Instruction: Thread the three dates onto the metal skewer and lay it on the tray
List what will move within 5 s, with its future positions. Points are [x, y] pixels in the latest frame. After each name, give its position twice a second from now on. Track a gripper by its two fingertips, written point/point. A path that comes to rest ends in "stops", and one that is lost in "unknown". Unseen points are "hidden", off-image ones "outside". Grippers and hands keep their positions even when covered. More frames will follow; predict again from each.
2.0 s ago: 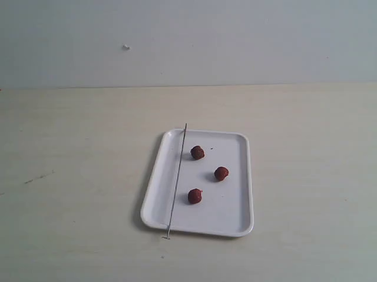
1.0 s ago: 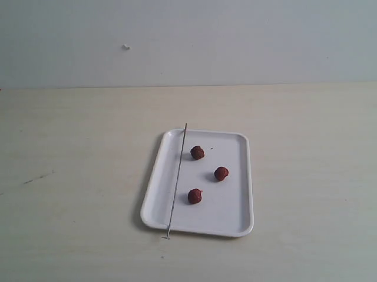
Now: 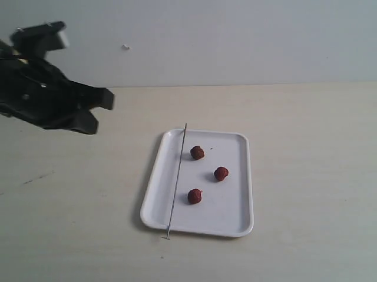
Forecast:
thin metal skewer: [177, 180] [177, 180] [177, 180] [177, 180] [177, 180] [175, 179] [174, 179] [153, 155] [105, 161] [86, 172] [84, 177]
robot's left gripper: [95, 130]/[95, 130] [172, 158]/[173, 158] [171, 173]/[189, 176] [172, 177]/[190, 180] [171, 183]/[189, 185] [173, 185]/[187, 186] [178, 185]/[180, 185] [158, 144]/[160, 145] [106, 170]/[107, 171] [78, 179]/[79, 180] [88, 171]/[89, 172]

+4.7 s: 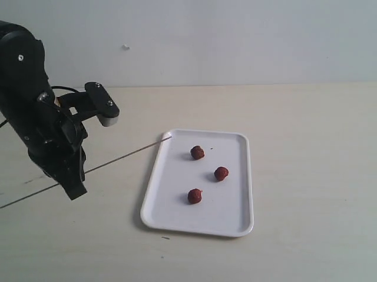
thin metal skewer: [82, 175] [85, 179] [88, 181] [88, 185] [83, 191] stops
robot's left gripper: [79, 180]/[80, 182] [92, 170]/[93, 171] [85, 188]/[86, 189] [86, 188]/[86, 190] [75, 197]/[75, 199] stops
robot's right gripper: outside outside outside [317, 117]/[317, 117] [214, 162]/[231, 151] [215, 174]/[234, 158] [212, 183]/[232, 167] [209, 184]/[229, 169] [209, 184]/[230, 169] [210, 187]/[230, 174] [212, 185]/[228, 176]

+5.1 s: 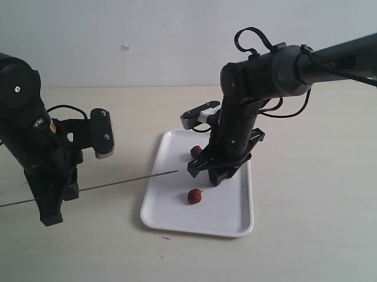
thin metal skewer: [82, 190] [82, 190] [87, 190] [121, 181] [129, 172] [131, 168] [136, 165] [144, 163] [147, 161] [147, 159] [146, 156]
robot's left gripper: [74, 196]/[74, 198] [75, 196]/[75, 197] [83, 197]/[83, 199] [130, 183]/[131, 184] [134, 176]/[135, 176] [135, 175]/[136, 175] [136, 170]/[137, 171] [150, 170]/[151, 170] [150, 168]/[151, 168] [150, 166]/[151, 166] [150, 164]/[151, 164]
robot's right gripper: [213, 185]/[227, 176] [214, 184]/[226, 177] [213, 132]/[227, 130] [192, 104]/[205, 107] [178, 91]/[191, 97] [181, 81]/[193, 89] [181, 80]/[192, 88] [181, 80]/[192, 88] [181, 80]/[192, 88] [179, 82]/[191, 90] [178, 83]/[190, 91]

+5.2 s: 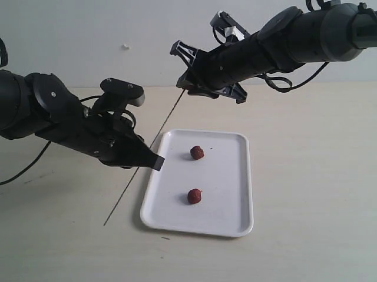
thin metal skewer: [145, 155] [144, 140] [148, 124] [149, 123] [111, 120] [90, 138] [78, 136] [75, 134] [75, 132] [73, 129] [60, 127]
dark red date: hidden hidden hidden [181, 82] [149, 84] [141, 109] [128, 104] [124, 102] [124, 100] [118, 95] [100, 90]
robot's left gripper: [149, 160]/[150, 160] [146, 144]/[147, 145] [152, 125]/[153, 126] [153, 126]/[154, 127] [116, 125]/[117, 125] [93, 142]/[94, 142] [78, 138]/[79, 138] [80, 135]/[81, 136] [80, 134]/[81, 135] [78, 130]/[79, 131] [65, 128]/[66, 129]
robot's right gripper: [177, 83]/[189, 92] [176, 82]/[187, 91] [176, 83]/[188, 91] [167, 79]/[184, 91] [199, 72]/[225, 74] [191, 143]/[211, 127] [202, 164]/[213, 142] [192, 192]/[191, 167] [188, 158]/[185, 132] [204, 161]/[201, 138] [199, 160]/[193, 137]

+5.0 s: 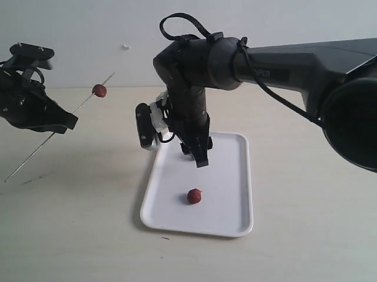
thin metal skewer: [60, 127] [60, 127] [60, 127] [60, 127] [60, 127] [60, 127] [60, 127] [64, 138] [70, 164] [85, 169] [96, 159]
dark red date: [100, 90] [100, 91] [100, 92] [100, 92] [100, 92] [100, 92] [100, 92] [104, 100] [113, 125] [130, 128] [138, 116]
dark red date: hidden hidden hidden hidden hidden hidden hidden hidden [155, 107] [150, 94] [148, 82]
robot's left gripper: [65, 128]/[66, 129] [65, 129]/[66, 129] [65, 129]/[66, 129] [65, 129]/[66, 129] [65, 129]/[66, 129] [65, 129]/[66, 129] [65, 129]/[66, 129] [67, 133]/[69, 133] [70, 167]/[72, 168] [96, 171]/[97, 171] [108, 157]/[109, 157]
robot's right gripper: [199, 160]/[193, 137] [196, 163]/[190, 140] [200, 165]/[194, 142] [202, 165]/[197, 144] [199, 164]/[194, 143] [199, 163]/[195, 148] [203, 159]/[202, 147] [189, 144]/[197, 134] [160, 122]/[173, 121] [142, 86]/[154, 89] [141, 74]/[153, 79]

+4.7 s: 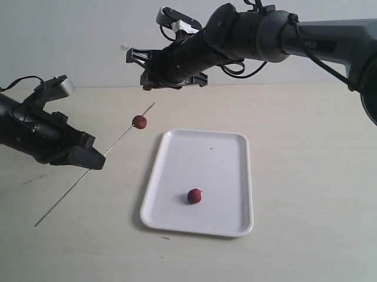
thin metal skewer: [95, 164] [97, 155] [99, 146] [101, 138] [102, 137] [103, 137] [103, 136] [103, 132] [106, 125] [107, 118] [105, 113]
dark red date: [139, 122] [137, 112] [135, 102] [134, 94] [135, 93] [135, 92] [136, 91] [136, 88] [141, 84] [142, 79] [140, 77]
dark red date: [148, 85] [148, 79] [148, 73] [148, 69] [148, 68] [148, 67] [148, 67] [148, 67] [149, 68] [150, 67] [146, 69]
robot's left gripper: [103, 165]/[104, 165] [108, 150]/[109, 150] [106, 143]/[107, 142] [108, 139]/[108, 139] [111, 134]/[112, 134] [113, 134]/[113, 134] [109, 136]/[110, 136] [109, 132]/[110, 132] [114, 124]/[114, 124] [115, 115]/[115, 115] [114, 109]/[115, 109]
robot's right gripper: [141, 80]/[153, 84] [140, 70]/[153, 75] [142, 64]/[154, 69] [142, 63]/[154, 68] [142, 63]/[154, 68] [142, 61]/[154, 67] [142, 61]/[154, 67] [142, 61]/[154, 67] [142, 63]/[154, 68] [142, 63]/[154, 68] [138, 64]/[150, 70]

